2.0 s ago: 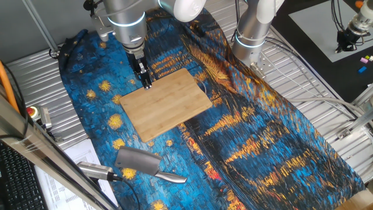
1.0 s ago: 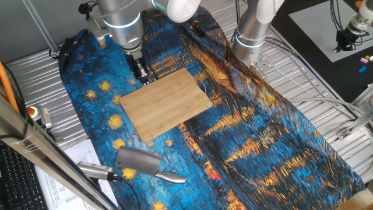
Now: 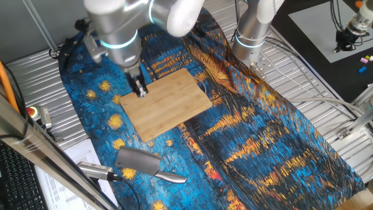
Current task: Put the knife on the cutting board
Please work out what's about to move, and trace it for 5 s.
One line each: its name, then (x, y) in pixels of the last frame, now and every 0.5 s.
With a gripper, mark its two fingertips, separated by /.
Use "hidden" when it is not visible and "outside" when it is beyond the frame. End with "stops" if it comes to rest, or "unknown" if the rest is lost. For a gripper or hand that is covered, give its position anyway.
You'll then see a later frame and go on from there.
gripper: (141, 98)/(141, 98) (141, 111)/(141, 111) (138, 117)/(138, 117) (138, 118)/(138, 118) (138, 118)/(138, 118) (141, 124)/(141, 124) (144, 139)/(144, 139) (148, 148)/(148, 148) (149, 148)/(149, 148) (154, 157)/(152, 153) (158, 164)/(156, 158)

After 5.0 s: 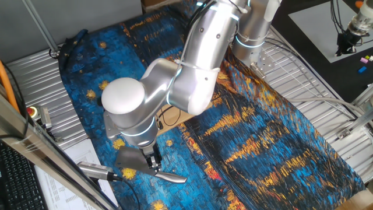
gripper: (158, 164)/(156, 158) (159, 170)/(157, 160) (159, 169)/(157, 160) (160, 171)/(157, 162) (161, 176)/(159, 167) (161, 177)/(159, 168) (161, 179)/(159, 169) (162, 180)/(160, 170) (162, 180)/(160, 170) (164, 177)/(162, 167) (167, 173)/(165, 168)

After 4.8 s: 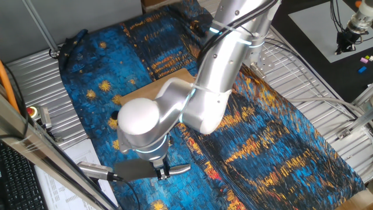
steel cleaver knife: (146, 169) (146, 170) (146, 170) (146, 170) (146, 170) (146, 170) (147, 170) (148, 168) (149, 166) (149, 163) (150, 159)
gripper: (165, 173)/(164, 167) (167, 172)/(166, 167) (167, 175)/(165, 166) (167, 172)/(166, 167) (168, 174)/(166, 167) (168, 176)/(166, 167) (168, 174)/(167, 168) (169, 172)/(168, 167) (170, 170)/(168, 164) (169, 163)/(168, 158) (169, 157)/(166, 152)

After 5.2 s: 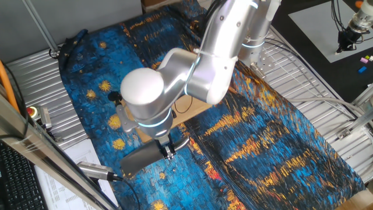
steel cleaver knife: (150, 157) (149, 156) (149, 149) (146, 155) (146, 157) (146, 159) stops
gripper: (169, 154)/(166, 149) (168, 152)/(166, 147) (168, 144)/(165, 139) (167, 149)/(164, 145) (167, 156)/(165, 151) (168, 159)/(166, 154) (169, 159)/(167, 154) (171, 161)/(167, 152) (171, 160)/(168, 154) (170, 158)/(168, 152) (171, 155)/(168, 150)

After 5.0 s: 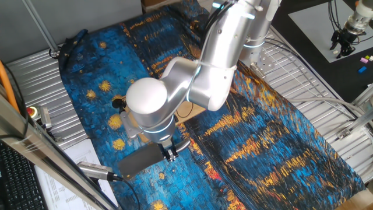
steel cleaver knife: (149, 159) (152, 157) (155, 155) (159, 152) (164, 148) (169, 142) (186, 134) (216, 138) stops
gripper: (171, 156)/(168, 150) (172, 153)/(169, 148) (174, 151)/(171, 146) (177, 148)/(174, 143) (179, 145)/(176, 140) (179, 138)/(176, 133) (181, 132)/(177, 127) (180, 126)/(179, 125) (178, 128)/(178, 128) (178, 135)/(178, 135) (183, 139)/(183, 139)

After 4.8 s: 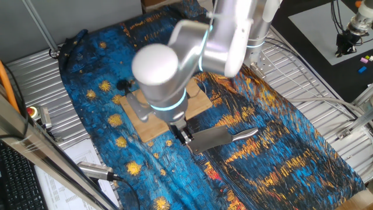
gripper: (182, 138)/(182, 138) (188, 141)/(188, 141) (188, 141)/(188, 141) (187, 142)/(187, 142) (175, 146)/(175, 146) (182, 143)/(182, 143) (183, 144)/(183, 144) (188, 143)/(188, 143) (207, 140)/(205, 137) (207, 140)/(204, 136) (216, 140)/(213, 135)

